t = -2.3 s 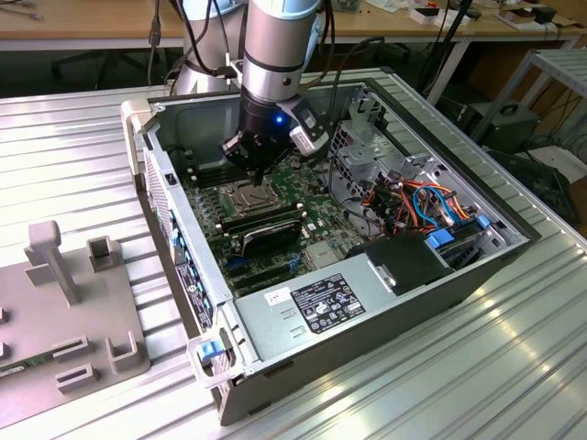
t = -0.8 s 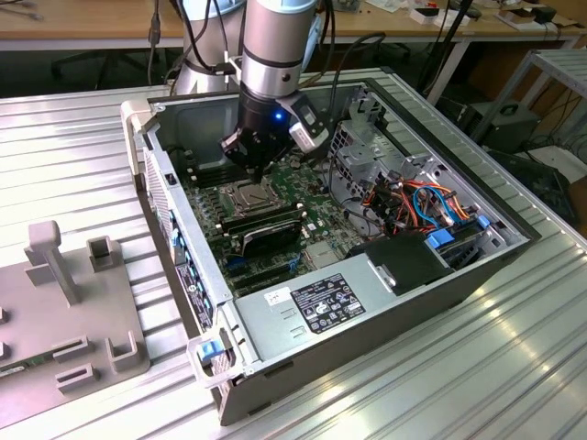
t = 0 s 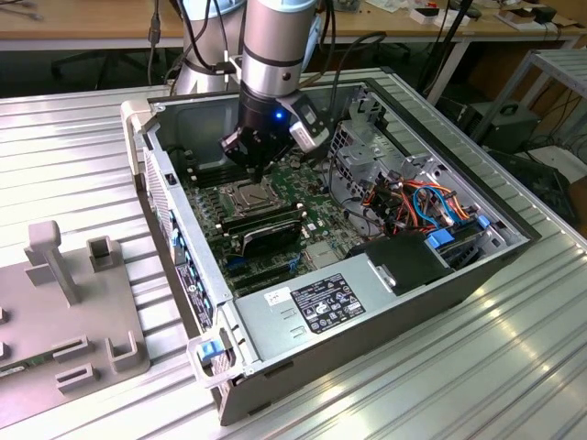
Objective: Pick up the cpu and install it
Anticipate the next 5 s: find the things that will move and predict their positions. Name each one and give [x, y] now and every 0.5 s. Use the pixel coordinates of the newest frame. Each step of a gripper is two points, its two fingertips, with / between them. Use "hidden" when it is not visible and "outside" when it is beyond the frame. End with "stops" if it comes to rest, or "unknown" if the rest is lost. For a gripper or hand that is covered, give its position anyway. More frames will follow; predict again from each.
gripper: [257, 179]/[256, 179] [257, 179]/[257, 179] [258, 181]/[258, 181] [259, 182]/[259, 182] [261, 184]/[260, 184] stops

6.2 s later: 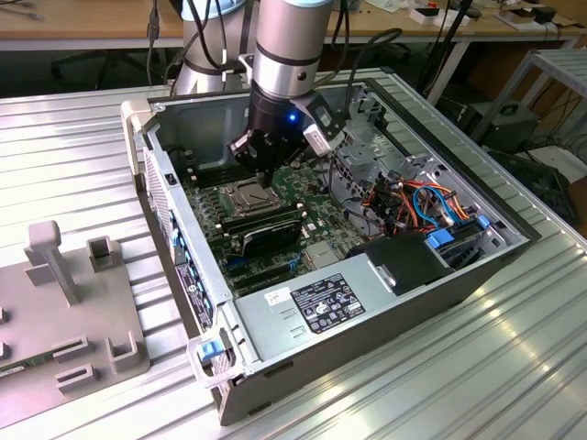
gripper: [266, 183]/[265, 183] [268, 186]/[267, 186] [268, 187]/[267, 187] [266, 188]/[266, 188] [265, 189]/[264, 189] [258, 192]/[258, 192] [258, 193]/[258, 193] [257, 194]/[257, 194] [256, 196]/[256, 196] [254, 198]/[254, 199] [252, 201]/[252, 201]

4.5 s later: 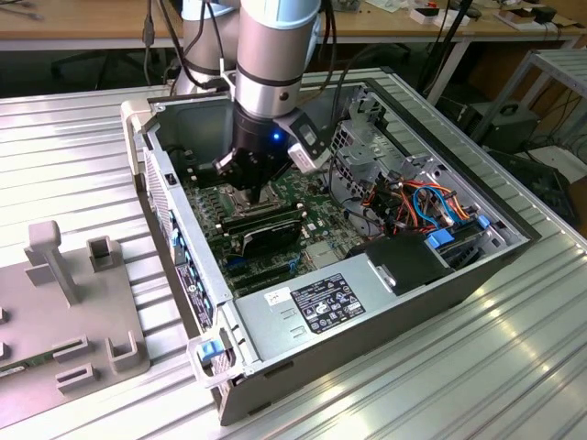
gripper: [254, 198]/[254, 199] [252, 201]/[252, 201] [251, 203]/[250, 203] [250, 205]/[249, 205] [249, 207]/[248, 207] [248, 209]/[247, 209] stops

